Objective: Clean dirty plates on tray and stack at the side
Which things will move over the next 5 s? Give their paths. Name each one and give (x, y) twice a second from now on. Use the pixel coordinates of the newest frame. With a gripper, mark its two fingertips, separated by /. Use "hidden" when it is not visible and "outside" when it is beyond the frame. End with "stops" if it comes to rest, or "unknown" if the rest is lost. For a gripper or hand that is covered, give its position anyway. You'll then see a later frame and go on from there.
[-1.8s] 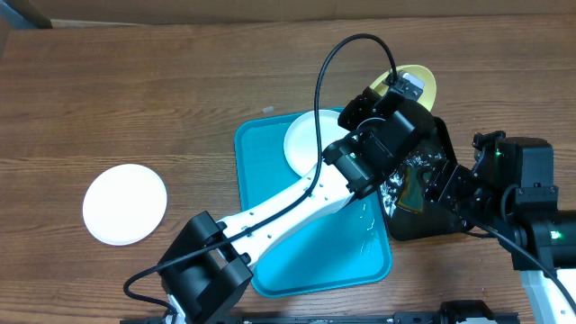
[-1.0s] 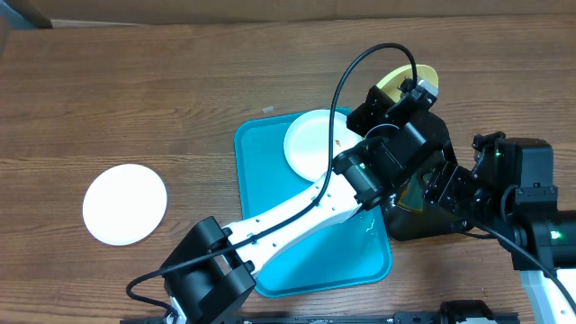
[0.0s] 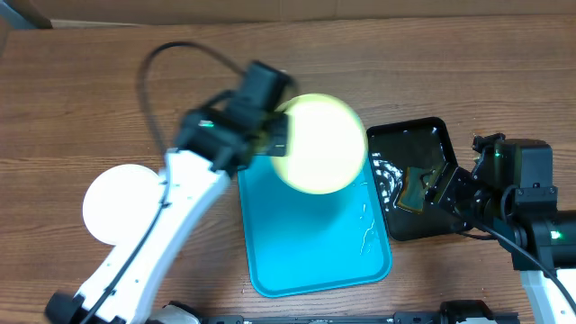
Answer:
yellow plate: (319, 144) (250, 165) (181, 186) (125, 203) stops
white plate: hidden hidden hidden (323, 146) (323, 146) (328, 154) (316, 176) (305, 198) stops
robot's left gripper: (269, 132)/(269, 132) (124, 176)/(125, 176) (99, 225)/(99, 225) (117, 188)/(133, 171) (263, 143)/(288, 148) (292, 168)/(295, 167) (268, 191)/(268, 191) (260, 194)/(282, 195) (259, 195)/(285, 197) stops
robot's right gripper: (421, 180)/(448, 193) (421, 180)/(448, 193) (421, 180)/(448, 193) (421, 179)/(448, 193) (420, 181)/(448, 193) (419, 182)/(447, 194) (417, 182)/(445, 194) (407, 175)/(427, 184) (420, 197)/(420, 198) (417, 177)/(439, 185) (429, 197)/(430, 197)

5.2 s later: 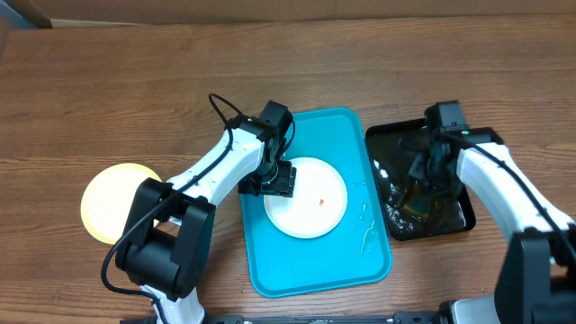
white plate: (305, 198) (305, 198) (305, 198) (306, 198) (310, 198) (317, 200) (318, 199) (319, 199) (323, 199) (318, 199) (315, 199)
green and yellow sponge: (419, 198) (418, 200) (421, 203) (423, 206) (421, 204) (406, 200) (343, 186) (322, 202) (343, 203) (370, 190) (406, 177)
robot's left gripper: (259, 192)/(288, 194) (259, 191)/(289, 193) (259, 191)/(289, 193) (263, 188)/(289, 189) (274, 195)/(277, 195) (279, 196)/(279, 196) (280, 197)/(280, 197) (280, 197)/(280, 197) (281, 198)/(281, 198) (277, 201)/(277, 201) (275, 200)/(276, 200)
robot's right gripper: (423, 177)/(442, 185) (415, 201)/(433, 209) (422, 203)/(438, 210) (428, 202)/(437, 207) (427, 204)/(428, 204) (421, 187)/(421, 187) (342, 188)/(343, 188) (326, 202)/(326, 202) (364, 201)/(364, 201) (384, 184)/(384, 184) (425, 168)/(425, 168)

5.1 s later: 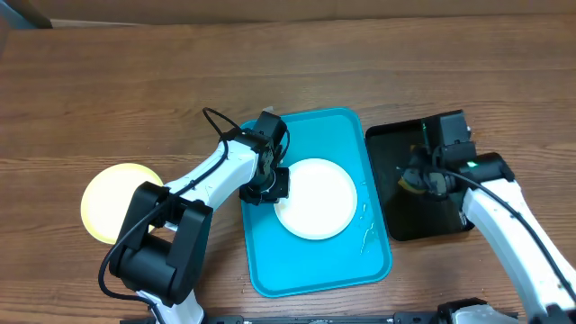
white plate: (315, 199) (315, 199) (306, 183) (296, 166) (341, 143) (399, 127) (417, 118) (407, 118) (388, 134) (298, 149) (153, 168)
green and yellow sponge: (413, 176) (415, 190) (415, 189) (415, 189) (415, 189) (415, 189) (415, 189) hidden hidden (415, 189) (415, 189)
robot's left gripper: (275, 200)/(276, 200) (277, 195)/(278, 195) (268, 194)/(268, 194) (244, 168)/(245, 168) (297, 133)/(297, 133) (356, 118)/(356, 118) (389, 106)/(389, 106) (384, 99)/(384, 100) (371, 113)/(371, 113) (256, 129)/(256, 129) (111, 199)/(111, 199)
robot's right gripper: (425, 174)/(425, 174) (413, 173)/(432, 180) (421, 175)/(448, 185) (421, 175)/(448, 186) (440, 186)/(465, 204) (467, 196)/(489, 217) stops

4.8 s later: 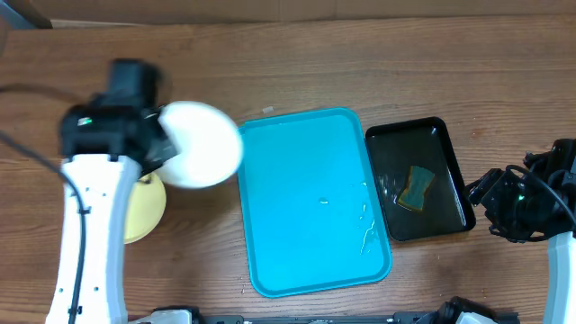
white plate: (195, 145) (113, 194) (124, 203) stops
robot's left gripper: (149, 161)/(149, 161) (76, 233)/(76, 233) (85, 226)/(95, 205) (166, 158)/(191, 156) (177, 190)/(233, 210) (177, 189)/(232, 209) (176, 189)/(232, 209) (176, 189)/(232, 209) (177, 189)/(232, 209) (177, 189)/(232, 209) (146, 165)/(204, 172)
robot's right gripper: (467, 194)/(490, 216) (467, 194)/(490, 216) (451, 183)/(480, 203) (402, 210)/(440, 206) (385, 203)/(422, 187) (386, 203)/(424, 186) (415, 176)/(466, 161) (408, 188)/(455, 175) (404, 191)/(449, 179) stops

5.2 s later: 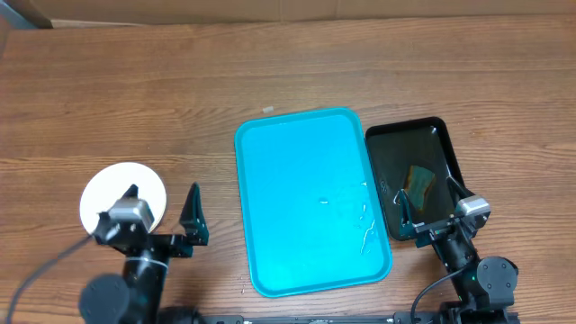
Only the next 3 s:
robot's left gripper: (140, 185)/(195, 185) (157, 187)/(204, 185) (164, 191)/(209, 189) stops

